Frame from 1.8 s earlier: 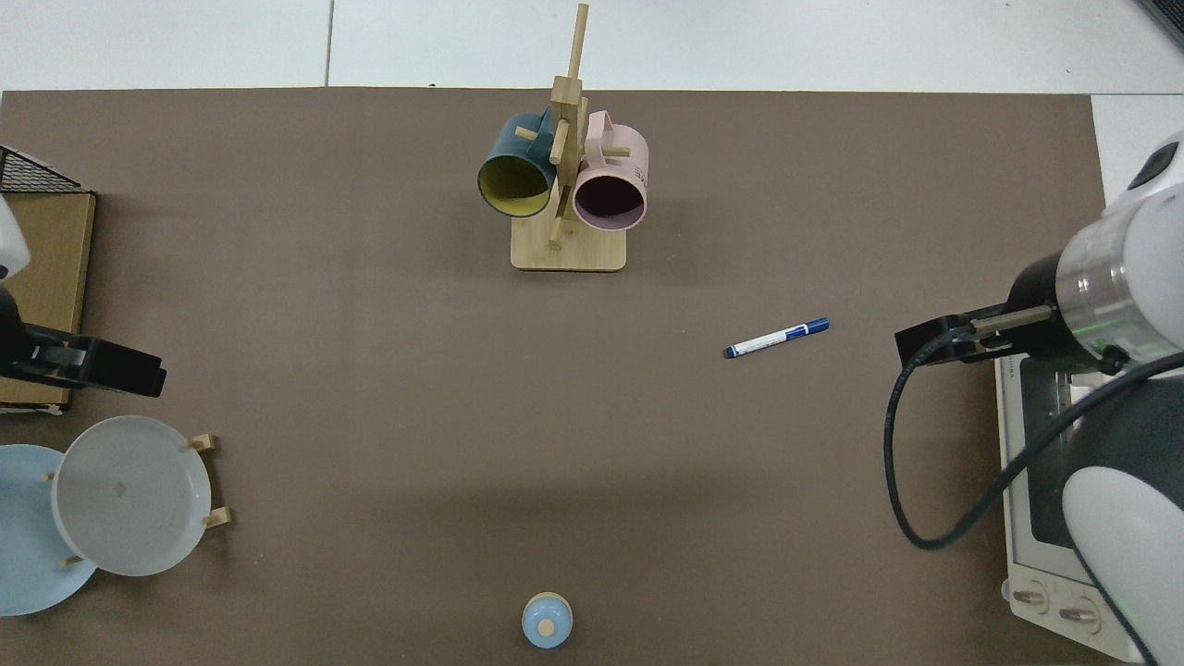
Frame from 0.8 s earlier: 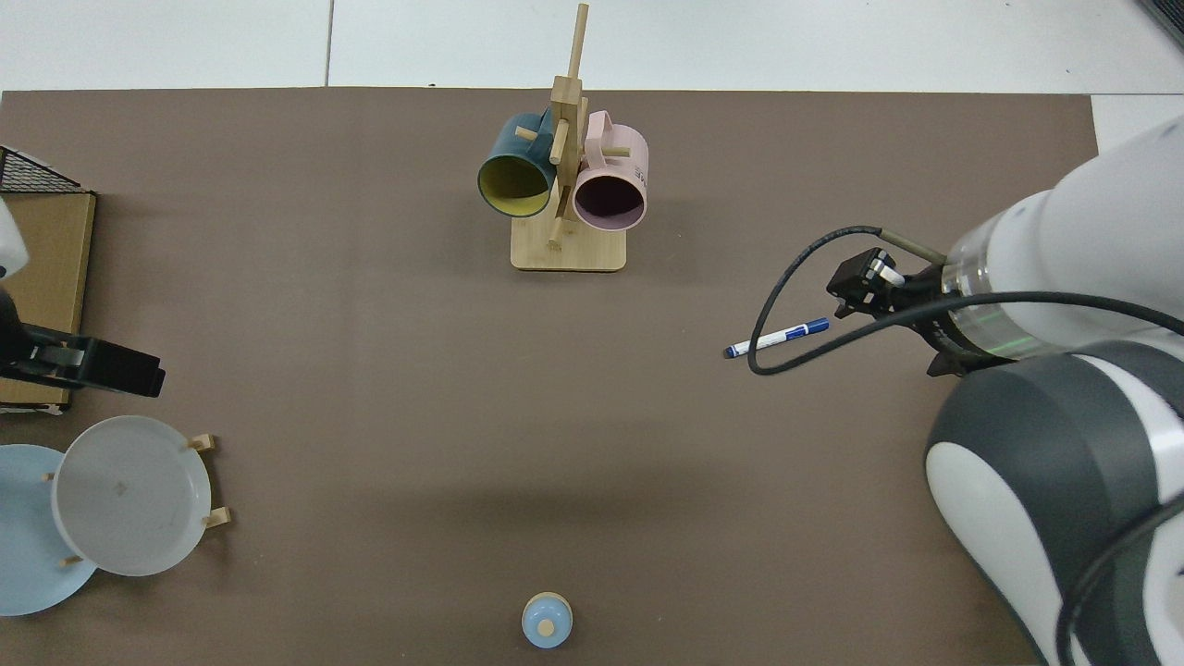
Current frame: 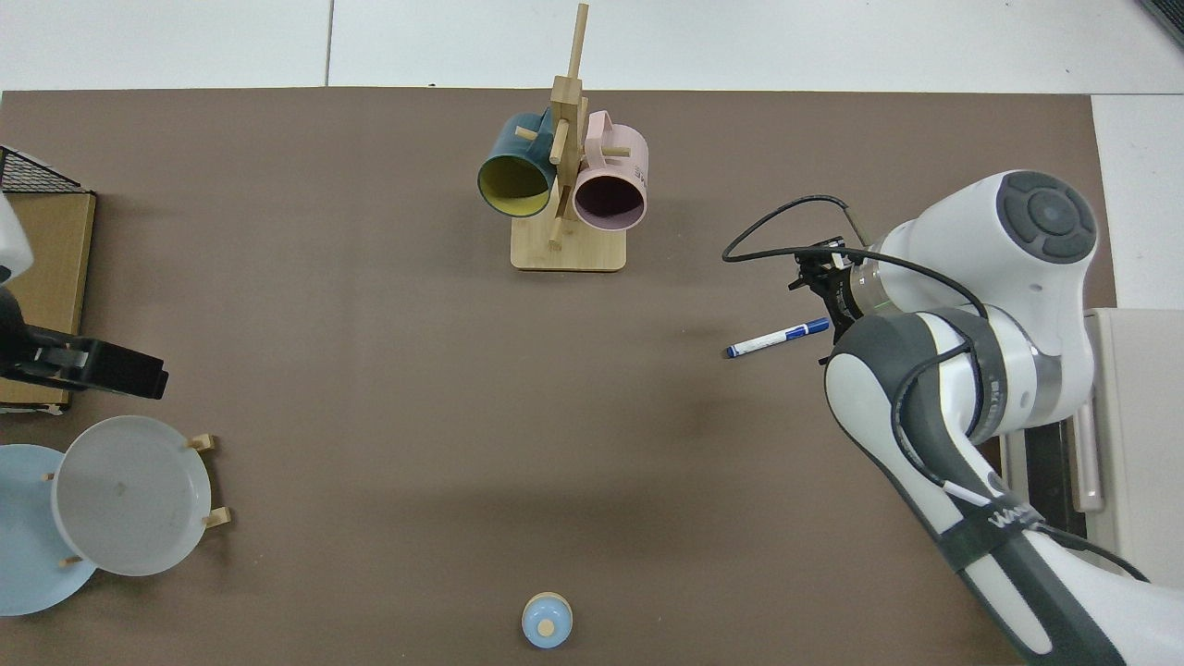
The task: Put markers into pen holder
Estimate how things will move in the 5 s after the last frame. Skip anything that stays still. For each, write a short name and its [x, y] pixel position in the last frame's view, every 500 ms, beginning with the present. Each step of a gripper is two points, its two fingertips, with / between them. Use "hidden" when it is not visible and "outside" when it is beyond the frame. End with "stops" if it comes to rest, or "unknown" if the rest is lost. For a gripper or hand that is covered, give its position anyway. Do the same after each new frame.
white marker with blue cap: [775, 339] [775, 339] [775, 339] [775, 339] [784, 339] [794, 341] [795, 395] [712, 465] [613, 485] [525, 481] [484, 480]
robot's left gripper: [157, 386]/[47, 369] [170, 390]/[60, 371] [170, 391]/[61, 373] [169, 393]/[59, 374] [170, 395]/[61, 376] [171, 395]/[62, 377] [174, 397]/[65, 378] [196, 401]/[93, 380] [185, 412]/[108, 347] [214, 425]/[179, 333] [326, 479]/[313, 382]
robot's right gripper: [824, 358]/[796, 290] [814, 377]/[793, 314] [803, 373]/[784, 313] [801, 369]/[784, 318] [802, 340]/[799, 330] [811, 341]/[807, 330] [842, 390]/[836, 377] [739, 470]/[734, 454] [651, 487]/[649, 470] [554, 484]/[552, 467] [508, 492]/[507, 476]

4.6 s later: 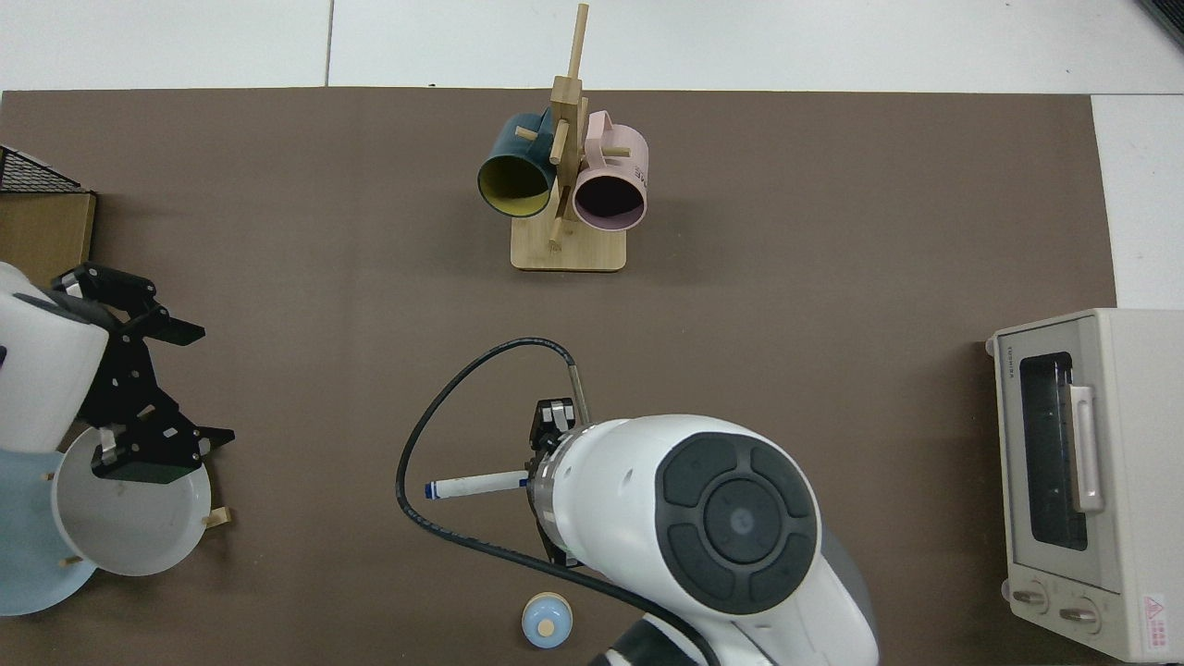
white marker with blue cap: [501, 481] [478, 480] [469, 475] [471, 469] [473, 459] [472, 453] [459, 434] [435, 419] [374, 411] [289, 398] [220, 386]
robot's left gripper: [225, 437]/[198, 342] [352, 479]/[339, 384] [430, 499]/[423, 420] [468, 480]/[458, 421] [474, 469]/[471, 447] [474, 465]/[472, 448] [441, 442]/[437, 427] [421, 434]/[417, 419] [354, 426]/[350, 410] [259, 417]/[254, 401] [185, 406]/[178, 390]
robot's right gripper: [536, 487]/[535, 470] [506, 487]/[504, 471] [504, 479]/[503, 462] [507, 475]/[505, 459] [512, 464]/[510, 448] [513, 462]/[511, 446] [622, 410]/[606, 345] [726, 388]/[671, 317] [855, 363]/[767, 338] [922, 379]/[824, 381] [1007, 377]/[907, 375]

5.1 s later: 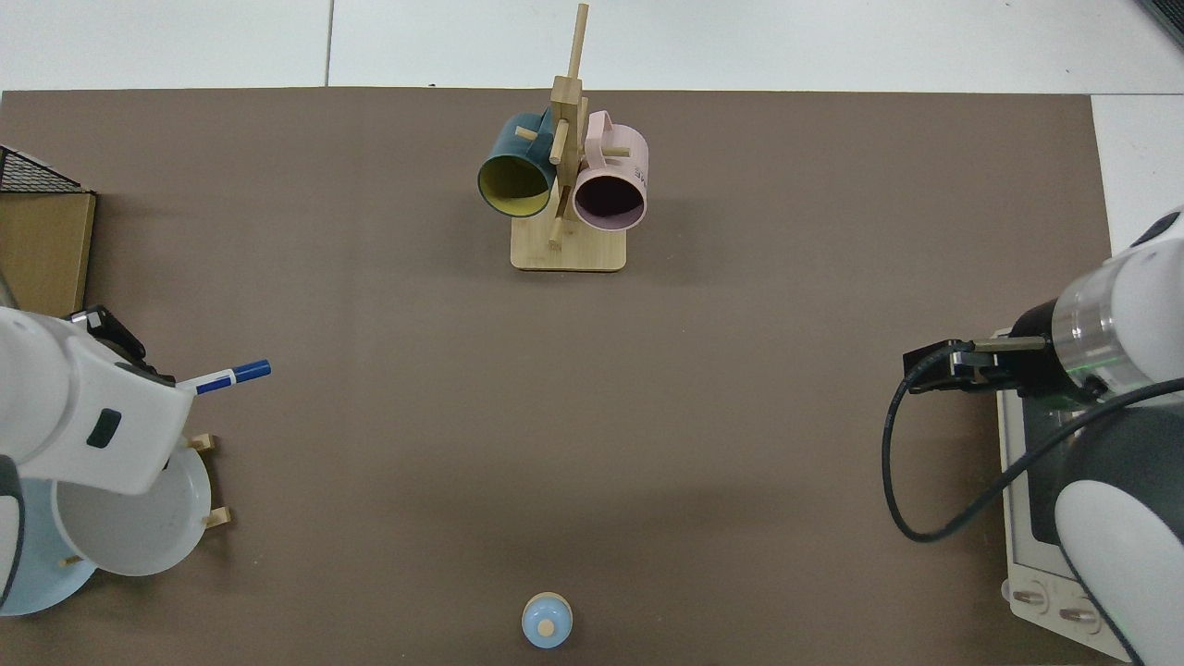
white marker with blue cap: [205, 383] [188, 383] [171, 381] [111, 370] hidden hidden hidden hidden hidden hidden hidden
robot's left gripper: [171, 405]/[164, 388] [153, 404]/[146, 388] [137, 403]/[130, 387] [63, 394]/[54, 377] outside outside outside outside outside outside outside
robot's right gripper: [1018, 387]/[917, 384] [1057, 352]/[949, 356] [1036, 349]/[931, 355] [1035, 370]/[930, 376] [1033, 365]/[929, 371] [1038, 355]/[933, 361] [1034, 345]/[931, 350] [1054, 329]/[951, 329] stops

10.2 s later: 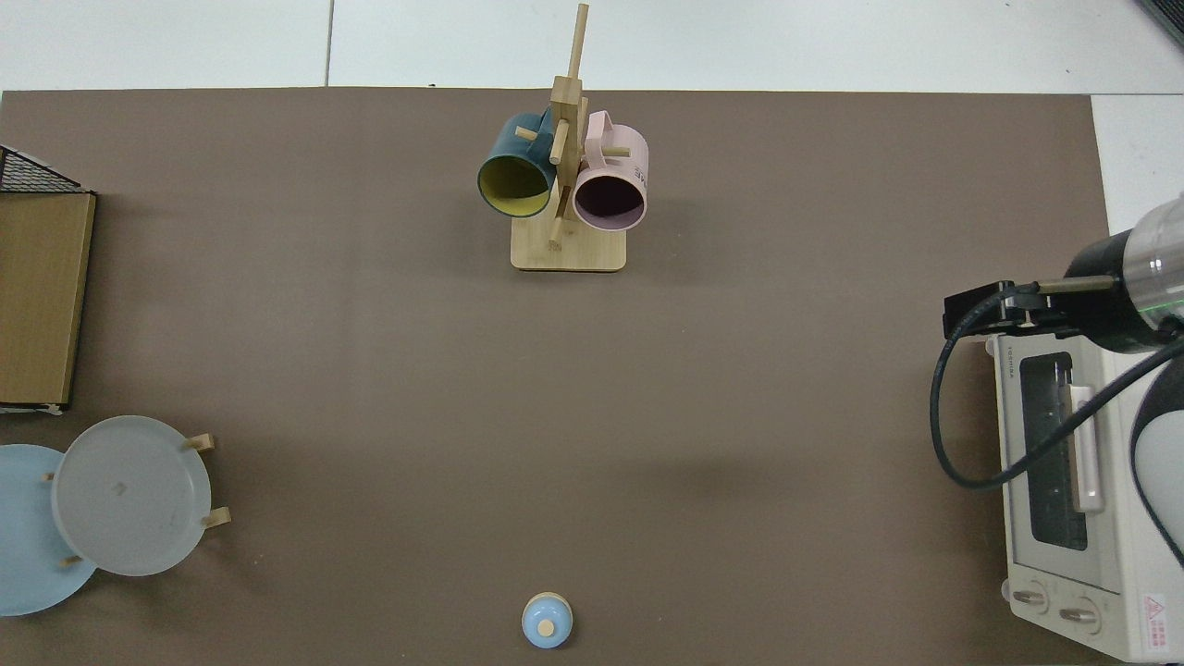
robot's left gripper: outside outside outside outside [39, 390]/outside [91, 395]/outside [104, 377]/outside [79, 368]/outside [87, 350]/outside [105, 337]/outside [110, 331]/[3, 312]

